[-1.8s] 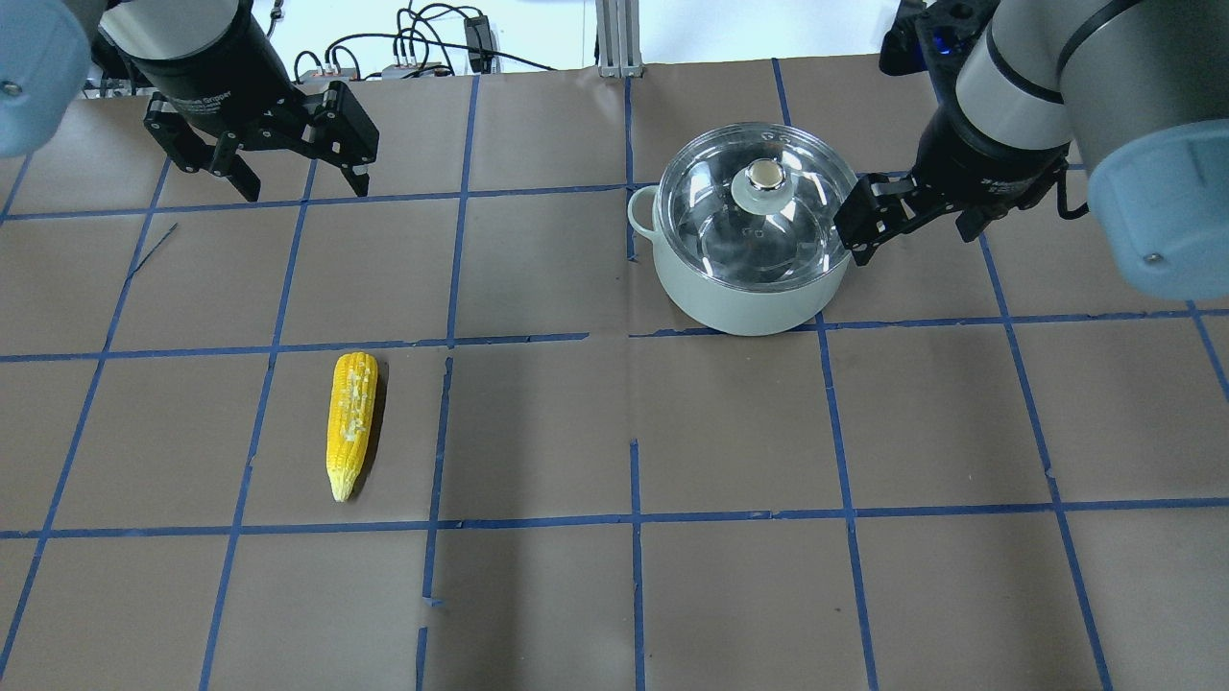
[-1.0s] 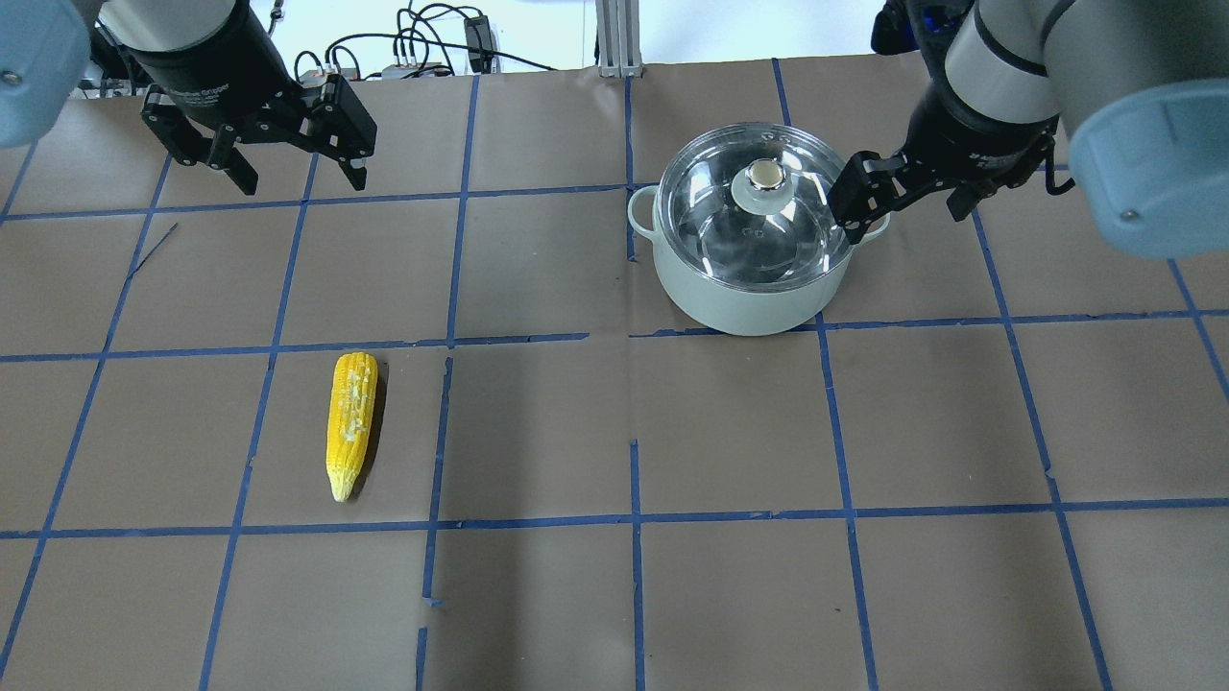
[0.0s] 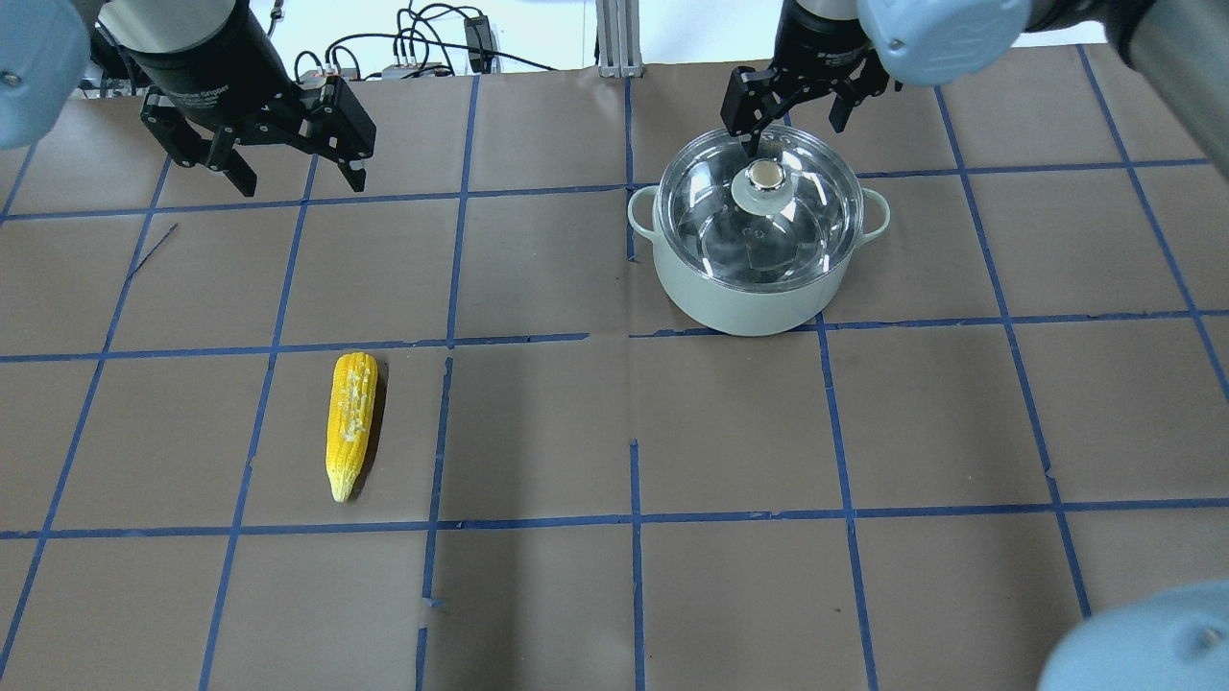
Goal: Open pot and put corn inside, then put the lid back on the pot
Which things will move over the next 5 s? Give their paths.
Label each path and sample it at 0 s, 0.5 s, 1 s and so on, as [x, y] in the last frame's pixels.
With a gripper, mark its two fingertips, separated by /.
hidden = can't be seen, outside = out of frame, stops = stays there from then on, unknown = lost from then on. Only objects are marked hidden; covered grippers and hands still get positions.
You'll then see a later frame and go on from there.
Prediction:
glass pot lid with knob: [759, 205] [759, 205] [759, 205] [759, 205] [759, 205] [759, 205] [762, 203] [793, 191] [883, 205] [919, 240] [920, 249]
yellow corn cob: [351, 424] [351, 424] [351, 424] [351, 424] [351, 424] [351, 424] [351, 424] [351, 424] [351, 424] [351, 424] [379, 406]
robot's left gripper: [258, 188]/[358, 183] [263, 190]/[361, 186] [264, 189]/[362, 184] [263, 187]/[361, 182] [260, 189]/[358, 184] [281, 242]/[366, 243] [286, 308]/[361, 308] [314, 348]/[382, 350] [319, 385]/[383, 387] [334, 391]/[377, 393] [395, 349]/[415, 348]
robot's right gripper: [726, 153]/[799, 132] [721, 170]/[791, 151] [728, 186]/[791, 168] [739, 189]/[797, 172] [741, 191]/[792, 177] [742, 190]/[787, 177] [748, 183]/[787, 172] [790, 156]/[836, 143] [878, 167]/[933, 154] [900, 211]/[955, 198] [899, 226]/[955, 213]

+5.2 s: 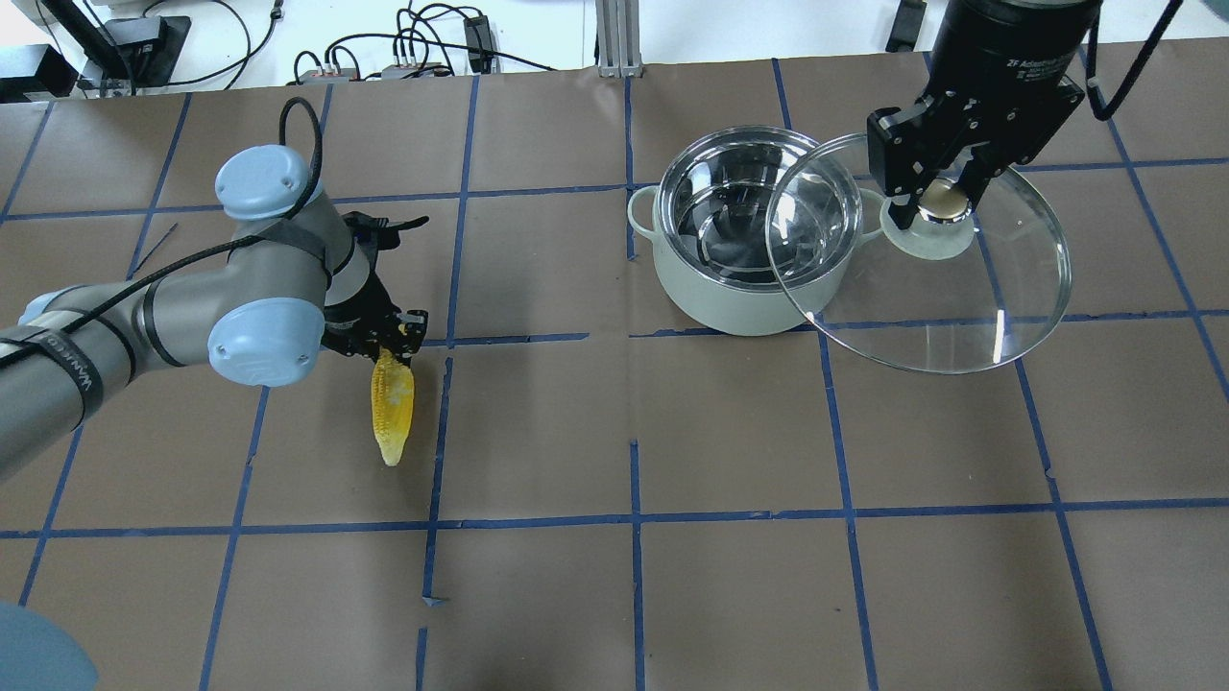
glass pot lid with knob: [920, 251] [930, 279] [954, 278] [968, 276] [970, 276] [967, 274] [919, 239] [870, 204] [809, 181] [777, 186] [767, 197]
yellow corn cob: [392, 397] [569, 275] [665, 225] [717, 208] [730, 203] [753, 225] stops
robot's left gripper: [437, 310]/[456, 309] [560, 231]/[580, 229] [654, 183]/[674, 182] [702, 166]/[722, 165] [709, 160]/[731, 158] [680, 155]/[750, 151] [593, 137]/[668, 135] [396, 186]/[482, 183] [275, 203]/[373, 199] stops
robot's right gripper: [900, 241]/[955, 229] [910, 256]/[965, 243] [936, 251]/[992, 240] [950, 249]/[1006, 238] [952, 248]/[1007, 238] [952, 248]/[1007, 238] [942, 231]/[998, 221] [865, 183]/[915, 172] [788, 150]/[832, 138] [756, 158]/[796, 146] [750, 174]/[788, 162]

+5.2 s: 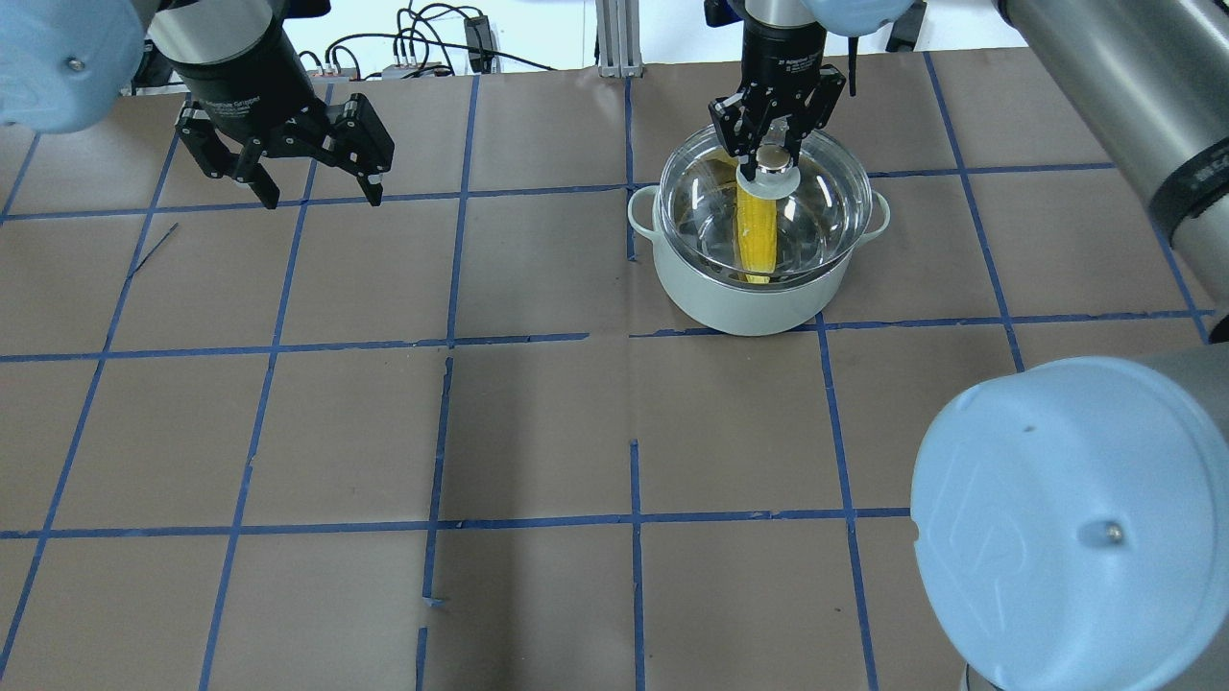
robot's right gripper: [750, 176]/[788, 164] [749, 178]/[786, 167] [748, 179]/[786, 167] [747, 181]/[785, 169] [748, 182]/[784, 171] [742, 176]/[791, 161] [738, 170]/[797, 152] [782, 127]/[851, 106] [845, 159]/[922, 135] [864, 215]/[943, 193] [864, 230]/[946, 206]

